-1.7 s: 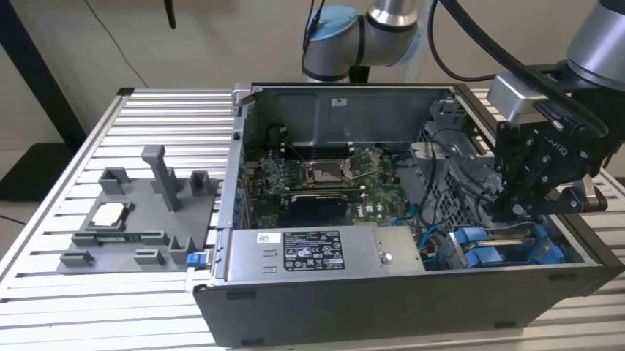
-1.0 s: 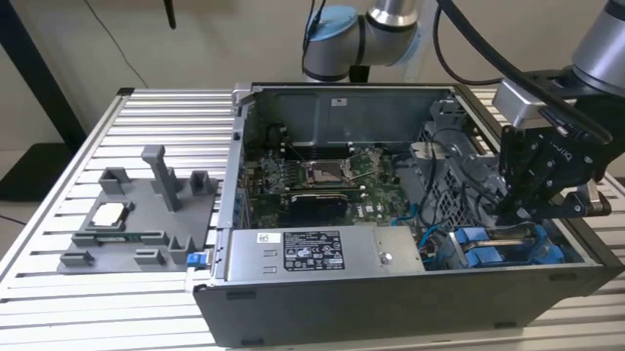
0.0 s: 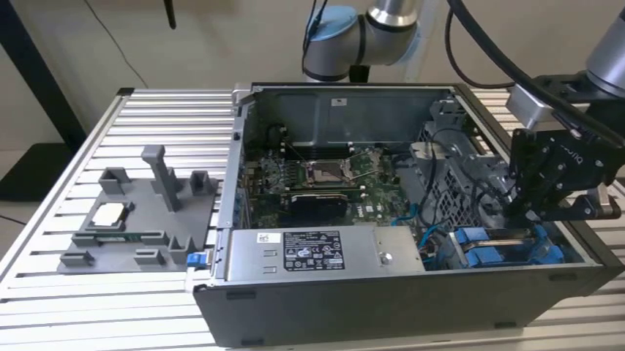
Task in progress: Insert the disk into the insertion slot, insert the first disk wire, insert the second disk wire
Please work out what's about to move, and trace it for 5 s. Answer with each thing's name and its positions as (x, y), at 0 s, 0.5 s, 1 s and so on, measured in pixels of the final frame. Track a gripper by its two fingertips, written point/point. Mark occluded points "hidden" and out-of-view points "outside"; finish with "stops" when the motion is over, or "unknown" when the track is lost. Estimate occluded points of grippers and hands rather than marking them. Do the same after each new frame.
black disk cable: (488, 195) (498, 195) (504, 195) stops

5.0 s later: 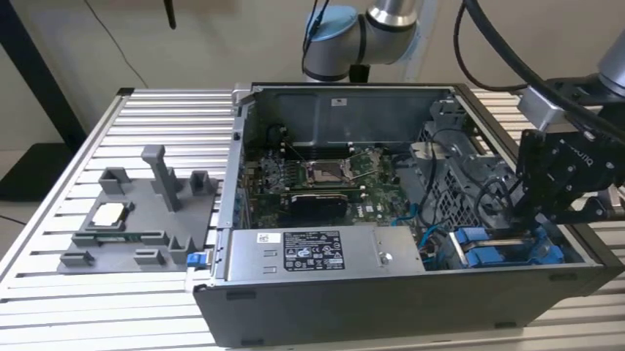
gripper: (520, 217)/(528, 228) (524, 210)/(533, 222) (529, 205)/(537, 216) (532, 201)/(540, 212) (533, 199)/(542, 210) (533, 199)/(542, 210) (535, 196)/(545, 207) (536, 194)/(546, 206) (541, 194)/(551, 205) (540, 190)/(549, 201) (534, 183)/(542, 194)

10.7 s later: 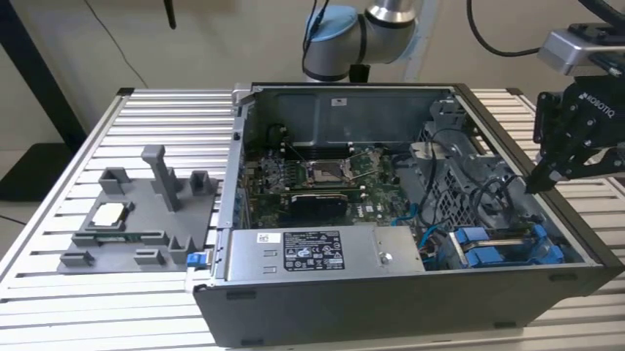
black disk cable: (505, 184) (499, 183) (494, 181) (488, 180) (483, 179) (480, 179) (479, 181) (477, 182) stops
gripper: (537, 184)/(540, 188) (528, 183)/(531, 186) (520, 181)/(523, 185) (512, 180)/(514, 183) (505, 180)/(508, 184) (505, 180)/(507, 184) (504, 181)/(506, 185) (502, 183)/(504, 187) (500, 186)/(502, 189) (498, 188)/(501, 192) (497, 191)/(499, 194)

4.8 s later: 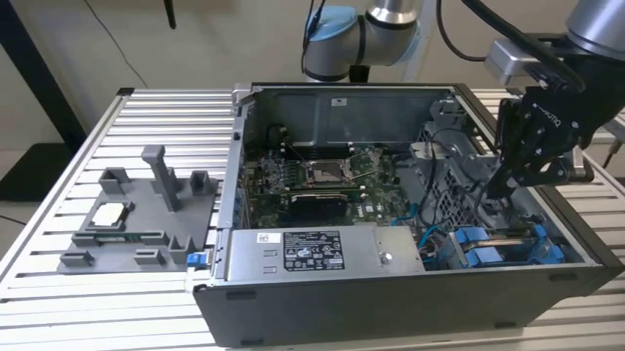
gripper: (498, 190)/(500, 193) (496, 192)/(498, 196) (494, 194)/(497, 198) (493, 196)/(496, 200) (493, 196)/(495, 200) (493, 196)/(495, 200) (493, 199)/(496, 203) (498, 207)/(501, 211) (502, 212)/(504, 216) stops

